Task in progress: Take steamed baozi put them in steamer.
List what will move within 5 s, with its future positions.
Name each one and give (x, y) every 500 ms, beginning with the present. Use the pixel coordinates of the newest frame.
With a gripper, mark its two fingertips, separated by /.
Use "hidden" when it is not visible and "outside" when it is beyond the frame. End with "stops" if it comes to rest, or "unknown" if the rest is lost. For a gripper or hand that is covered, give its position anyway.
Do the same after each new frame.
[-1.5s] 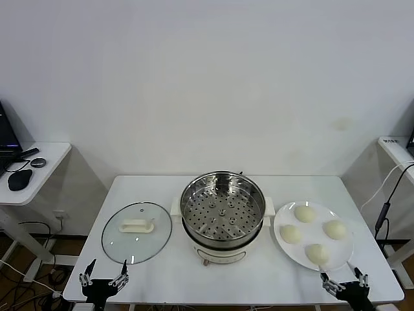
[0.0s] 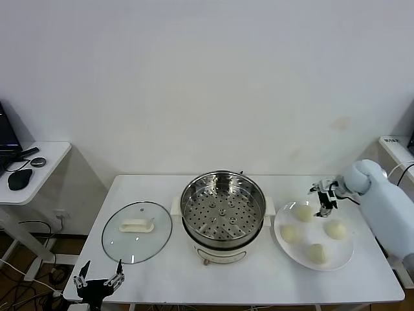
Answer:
white baozi: (305, 213) (305, 213) (305, 213) (305, 211) (306, 205) (304, 197) (268, 162) (229, 160) (219, 181) (219, 187) (219, 192)
robot's left gripper: (90, 260)/(121, 258) (90, 261)/(121, 259) (92, 261)/(122, 259) (92, 261)/(122, 259) (93, 262)/(123, 260) (98, 259)/(127, 258) (93, 251)/(124, 250) (91, 252)/(121, 249) (92, 253)/(122, 249) stops
robot's right gripper: (308, 195)/(313, 216) (303, 201)/(309, 220) (302, 203)/(308, 223) (301, 204)/(307, 222) (304, 206)/(308, 219) (299, 188)/(302, 201) (258, 151)/(264, 165) (217, 160)/(231, 171) (210, 183)/(226, 188) (213, 192)/(228, 195) (208, 190)/(229, 196)

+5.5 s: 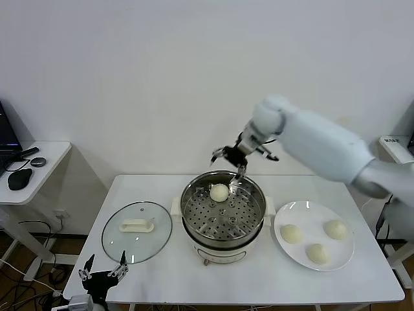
white baozi: (290, 233) (290, 233) (290, 233) (290, 233) (290, 233) (291, 231) (292, 225) (280, 196) (247, 183) (209, 197) (195, 210)
robot's left gripper: (93, 254)/(123, 250) (93, 252)/(123, 249) (92, 256)/(121, 253) (93, 257)/(122, 253) (94, 258)/(123, 255) (95, 259)/(124, 256) (97, 257)/(126, 254) (97, 252)/(127, 250) (94, 246)/(125, 243) (96, 241)/(126, 239) (97, 239)/(127, 236)
robot's right gripper: (214, 162)/(233, 180) (278, 165)/(286, 188) (295, 204)/(300, 226) (291, 221)/(296, 243) (287, 224)/(292, 245) (289, 225)/(292, 244) (292, 222)/(294, 232) (286, 192)/(289, 203) (244, 182)/(247, 193) (209, 196)/(211, 208) (196, 207)/(198, 219)

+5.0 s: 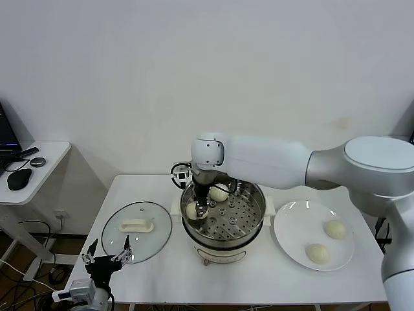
white baozi: (318, 253) (318, 253) (318, 253) (318, 253) (318, 253) (318, 253) (318, 253) (318, 253) (318, 253) (319, 251) (316, 238)
robot's left gripper: (97, 239)/(127, 236) (99, 239)/(129, 236) (101, 240)/(131, 237) (102, 243)/(131, 239) (102, 247)/(131, 243) (101, 251)/(130, 247) (102, 253)/(131, 248) (102, 253)/(130, 248) (103, 252)/(131, 248) (105, 252)/(133, 248) (107, 249)/(135, 245)
robot's right gripper: (196, 207)/(198, 219) (197, 205)/(199, 221) (209, 185)/(212, 208) (266, 170)/(271, 194) (309, 203)/(318, 228) (316, 229)/(327, 253) (314, 240)/(326, 263) (312, 242)/(324, 265) (313, 246)/(323, 264) (315, 244)/(322, 259) (312, 233)/(317, 244)

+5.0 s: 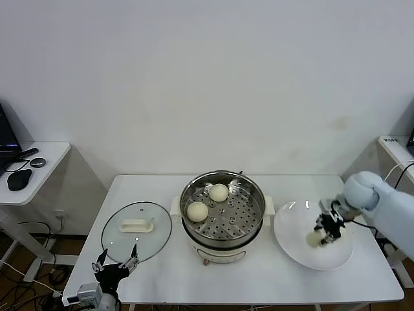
white baozi: (316, 238) (276, 178) (233, 180) (217, 191) (220, 209) (223, 226) stops
robot's left gripper: (107, 249)/(135, 245) (99, 247)/(128, 242) (99, 246)/(128, 242) (97, 245)/(127, 240) (97, 245)/(126, 240) (97, 245)/(127, 240) (99, 245)/(128, 240) (101, 244)/(130, 239) (102, 240)/(132, 236) (101, 242)/(129, 238) (101, 249)/(129, 244)
robot's right gripper: (312, 233)/(317, 244) (271, 175)/(276, 185) (221, 171)/(230, 180) (205, 190)/(216, 195) (210, 213)/(222, 214) (216, 228)/(228, 227) (210, 227)/(232, 226) (211, 201)/(237, 207) (263, 158)/(275, 182) (320, 183)/(325, 207) (341, 203)/(347, 226)

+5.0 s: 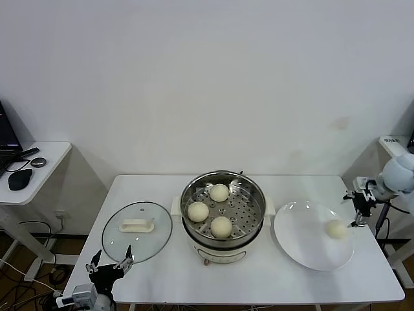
white baozi: (336, 229) (336, 229) (336, 229) (336, 228) (327, 219) (311, 203) (296, 188) (274, 189) (251, 195) (242, 201) (245, 205)
robot's left gripper: (101, 249)/(129, 244) (101, 251)/(129, 246) (101, 251)/(129, 247) (101, 252)/(129, 247) (101, 252)/(129, 248) (102, 252)/(130, 247) (98, 247)/(127, 243) (96, 239)/(126, 235) stops
robot's right gripper: (341, 203)/(347, 226) (334, 214)/(340, 236) (331, 217)/(337, 239) (330, 218)/(336, 239) (331, 220)/(336, 239) (331, 221)/(335, 234) (300, 191)/(303, 204) (250, 170)/(254, 184) (238, 188)/(242, 201) (240, 199)/(243, 212) (241, 194)/(247, 215)

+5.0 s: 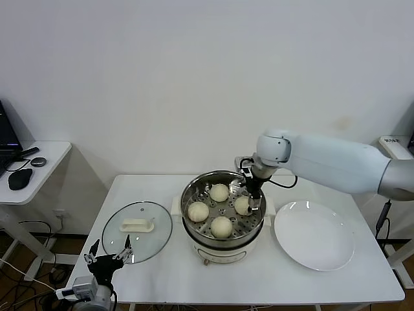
robot's left gripper: (98, 239)/(127, 235) (99, 239)/(128, 235) (97, 237)/(126, 233) (92, 226)/(123, 227) (107, 211)/(124, 225) (125, 217)/(131, 232) (126, 213)/(131, 228) (126, 210)/(130, 224) (127, 205)/(130, 219) (127, 201)/(131, 215) (127, 207)/(130, 214)
robot's right gripper: (241, 194)/(247, 215) (232, 156)/(229, 179) (265, 124)/(246, 138) (330, 170)/(307, 169) (347, 203)/(323, 199) (349, 214)/(324, 210) (350, 220)/(326, 215) (352, 223)/(327, 217) (353, 226)/(329, 220) (353, 229)/(329, 223) (354, 229)/(329, 224)

